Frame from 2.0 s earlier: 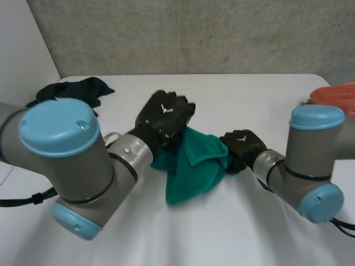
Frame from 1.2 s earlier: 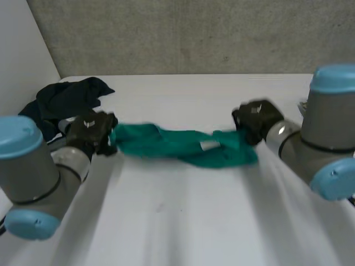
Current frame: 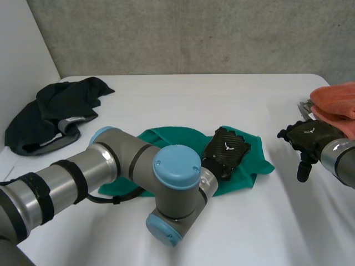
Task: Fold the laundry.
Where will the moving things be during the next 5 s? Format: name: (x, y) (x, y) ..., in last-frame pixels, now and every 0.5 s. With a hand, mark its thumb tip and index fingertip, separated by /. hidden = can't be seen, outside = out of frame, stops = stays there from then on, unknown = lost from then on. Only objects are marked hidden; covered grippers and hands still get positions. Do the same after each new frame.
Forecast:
green towel: (189, 163) (186, 160) (197, 84) (202, 82) (200, 141) (204, 146) (209, 137) (207, 122) (197, 107) (195, 125) (193, 140)
left robot hand: (229, 176)/(247, 150) (179, 133)/(193, 108) (110, 49)/(120, 33) (97, 30)/(106, 14) (123, 63)/(135, 38) (121, 75)/(132, 51) (112, 82)/(121, 61) (105, 90)/(113, 71) (102, 105)/(111, 87) (109, 147)/(118, 121) (116, 183)/(124, 154)
right robot hand: (302, 179)/(279, 135) (249, 168)/(236, 146) (264, 73)/(255, 57) (275, 60)/(265, 35) (271, 116)/(258, 76) (280, 108)/(268, 74) (292, 84)/(282, 61) (293, 84)/(284, 67) (279, 120)/(269, 102) (273, 145)/(261, 126) (269, 165)/(256, 145)

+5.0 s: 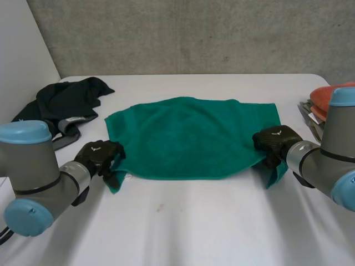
green towel: (193, 140) (193, 139) (191, 134) (193, 126) (199, 109) (184, 55) (187, 143) (194, 156) (191, 148) (205, 150) (237, 155)
left robot hand: (116, 184)/(124, 157) (117, 172)/(121, 151) (113, 163)/(118, 144) (88, 123)/(94, 109) (79, 127)/(89, 112) outside (55, 222)/(72, 197) (86, 155)/(95, 136) (103, 126)/(114, 92) (106, 130)/(119, 83) (106, 134)/(119, 85)
right robot hand: (269, 165)/(256, 145) (270, 159)/(258, 139) (279, 141)/(266, 123) (299, 119)/(285, 104) (312, 119)/(292, 105) outside (322, 195)/(296, 176) (301, 155)/(285, 139) (292, 138)/(278, 109) (298, 164)/(282, 126) outside

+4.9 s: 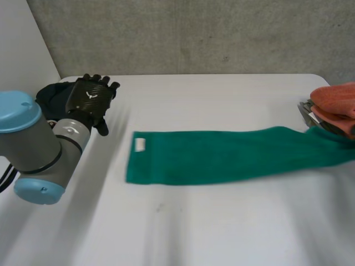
green towel: (241, 155) (224, 157) (207, 158) (186, 162) (186, 162) (186, 162) (186, 162) (180, 149) (336, 38) (340, 67) (345, 97)
left robot hand: (105, 134)/(118, 85) (110, 136)/(124, 86) (115, 139)/(130, 87) (121, 137)/(133, 82) (169, 171)/(177, 125) (180, 160)/(204, 105) (191, 148)/(232, 86) (187, 140)/(228, 80) (190, 92)/(230, 13) (199, 100)/(241, 20) (207, 108)/(252, 27)
right robot hand: outside outside (272, 178)/(258, 155) (182, 201)/(144, 163) (211, 172)/(197, 129) (205, 185)/(187, 143) (199, 199)/(177, 157) (197, 158)/(186, 133) outside outside outside

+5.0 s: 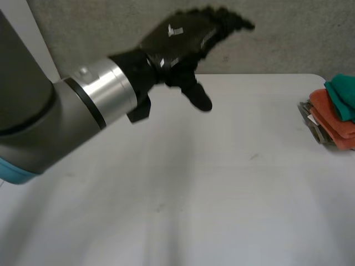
dark navy shorts: hidden hidden (61, 105) (138, 146) (193, 174) (192, 169) (194, 156) (195, 157) (198, 160) (212, 165) (215, 170)
left robot hand: (207, 108)/(252, 27) (135, 94)/(162, 43) (63, 80)/(72, 59) (128, 116)/(141, 81) (154, 137)/(171, 93) (135, 143)/(144, 129) (122, 124)/(134, 104) (138, 151)/(147, 124) (151, 176)/(169, 140) (143, 170)/(167, 128) (166, 188)/(179, 139)
right robot hand: outside outside (265, 181)/(241, 136) (284, 172)/(266, 125) (278, 178)/(265, 133) (231, 190)/(218, 166) (254, 110)/(240, 88) (271, 153)/(249, 120) (275, 176)/(252, 136) (276, 144)/(258, 117) (275, 129)/(258, 112)

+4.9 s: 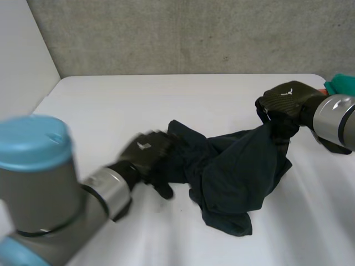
dark navy shorts: (221, 170) (197, 168) (174, 166) (165, 162) (166, 158) (166, 158) (168, 157) (170, 151) (177, 126) (181, 117) (160, 103)
left robot hand: (169, 196)/(183, 144) (154, 163)/(166, 125) (140, 130)/(149, 105) (131, 122)/(140, 103) (115, 143)/(125, 119) (94, 165)/(105, 138) (102, 166)/(111, 143) (104, 157)/(112, 139) (85, 104)/(95, 88) (107, 67)/(116, 53) (97, 79)/(105, 59)
right robot hand: (277, 130)/(260, 112) (267, 124)/(252, 109) (257, 117)/(243, 106) (237, 129)/(224, 104) (210, 143)/(197, 110) (192, 135)/(179, 118) (183, 132)/(171, 116) (185, 123)/(173, 107) (240, 82)/(224, 68) (231, 66)/(219, 46) (237, 97)/(220, 69)

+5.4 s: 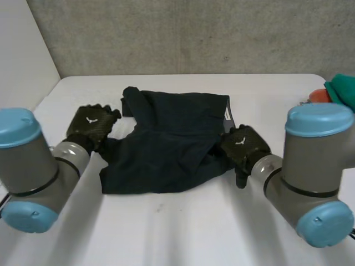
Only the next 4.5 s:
dark navy shorts: (171, 143) (172, 144) (173, 142) (173, 135) (176, 123) (187, 120) (190, 123) (195, 131) (201, 141) (206, 144)
left robot hand: (108, 156)/(119, 114) (111, 206)/(122, 173) (117, 188)/(127, 162) (106, 155)/(116, 133) (97, 104)/(107, 85) (112, 98)/(121, 82) (116, 144)/(126, 123) (131, 136)/(140, 116) (149, 103)/(158, 81) (151, 113)/(167, 68)
right robot hand: (241, 186)/(220, 140) (255, 190)/(232, 145) (245, 185)/(228, 154) (254, 156)/(237, 132) (267, 110)/(251, 89) (260, 102)/(247, 84) (261, 141)/(247, 120) (263, 142)/(251, 124) (267, 125)/(257, 108) (276, 131)/(261, 104)

